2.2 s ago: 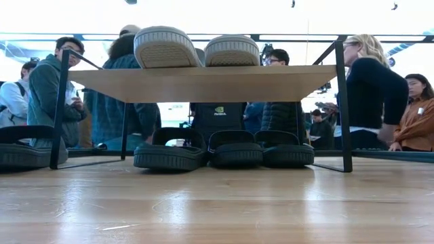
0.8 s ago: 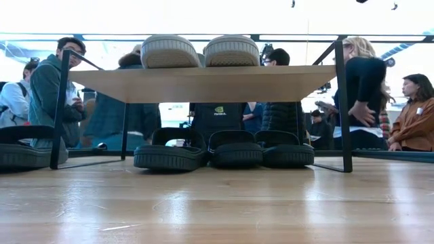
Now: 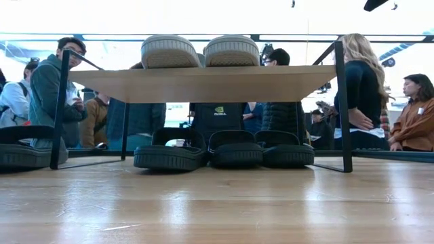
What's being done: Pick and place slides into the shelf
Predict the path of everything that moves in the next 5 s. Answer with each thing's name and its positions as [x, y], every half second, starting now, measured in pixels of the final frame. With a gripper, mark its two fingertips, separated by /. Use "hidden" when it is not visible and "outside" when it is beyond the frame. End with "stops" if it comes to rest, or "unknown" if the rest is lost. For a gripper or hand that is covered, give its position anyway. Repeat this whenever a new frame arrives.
white slide sandal: [172, 52] [172, 52] [172, 52] [172, 52] [174, 51] [182, 51] stops
wooden shelf with black frame: [203, 96] [203, 96] [203, 96] [203, 96] [205, 96] [212, 96] stops
robot's left gripper: [5, 79]/[3, 87] [20, 105]/[22, 112] outside [9, 111]/[10, 118] [27, 116]/[24, 124] [35, 99]/[32, 105] [21, 90]/[17, 90] [38, 99]/[40, 103] [28, 105]/[40, 103] [25, 116]/[28, 119] [20, 117]/[25, 122]
robot's right gripper: outside/[367, 10] [370, 13]/[369, 21] [376, 36]/[377, 42] [375, 32]/[377, 39] [382, 34]/[386, 41] [380, 36]/[384, 43] [378, 36]/[381, 43] [413, 28]/[409, 36] outside outside outside

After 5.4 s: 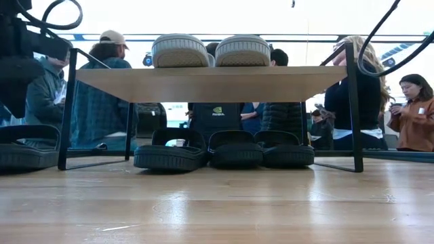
black slide sandal: [26, 150] [26, 150] [26, 150] [26, 148] [22, 145] [15, 118] [25, 122] [35, 126] [44, 133] [48, 148] [49, 151]
robot's left gripper: [23, 110]/[27, 114] [23, 122]/[27, 127] [24, 123]/[28, 128] [26, 128]/[28, 131] [20, 125]/[20, 125] [3, 83]/[3, 83] outside [15, 82]/[15, 82] [38, 96]/[37, 97] [16, 101]/[5, 112] outside

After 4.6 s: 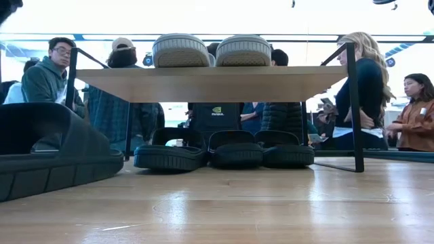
black slide sandal: [49, 151] [49, 151] [49, 151] [50, 152] [58, 153] [68, 154] [83, 152] [94, 151] [94, 151] [96, 151] [102, 150]
robot's left gripper: [5, 88]/outside outside outside outside outside [28, 191]/[31, 192] [84, 178]/[87, 179] [61, 162]/[63, 162] [45, 181]/[48, 181] [91, 177]/[93, 177] [116, 166]/[119, 167]

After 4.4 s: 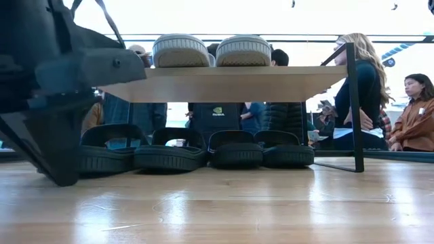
black slide sandal: [94, 151] [101, 151] [108, 150] [111, 150] stops
robot's left gripper: [86, 179]/[88, 180] [114, 166]/[116, 167] [118, 154]/[120, 154] [176, 134]/[178, 133] [188, 156]/[190, 156] [185, 156]/[187, 156] [188, 127]/[190, 126] [120, 129]/[123, 128] [58, 163]/[60, 164] [86, 167]/[88, 167] [96, 167]/[98, 167]

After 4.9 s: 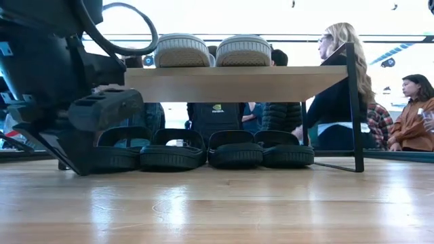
robot's left gripper: [95, 166]/[97, 167] [105, 164]/[107, 165] [115, 134]/[117, 134] [119, 75]/[122, 73] [118, 41]/[120, 39] [39, 83]/[40, 81] outside outside outside outside outside
robot's right gripper: outside outside outside outside [346, 21]/[351, 25] [305, 68]/[307, 68] [262, 103]/[264, 104] [262, 121]/[263, 122] [260, 125]/[262, 126] [268, 146]/[270, 146] [261, 141]/[262, 141]

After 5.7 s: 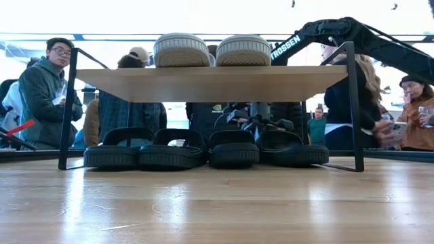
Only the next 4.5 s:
black slide sandal: [119, 149] [119, 149] [119, 149] [119, 149] [119, 149] [119, 149] [119, 149] [119, 149] [115, 149] [110, 149]
robot's right gripper: [262, 149]/[263, 149] [276, 143]/[277, 144] [261, 140]/[262, 140] [255, 145]/[255, 145] [263, 149]/[263, 149] [274, 145]/[274, 145] [275, 145]/[275, 145] [241, 147]/[241, 147] [234, 145]/[234, 145] [239, 147]/[239, 147]

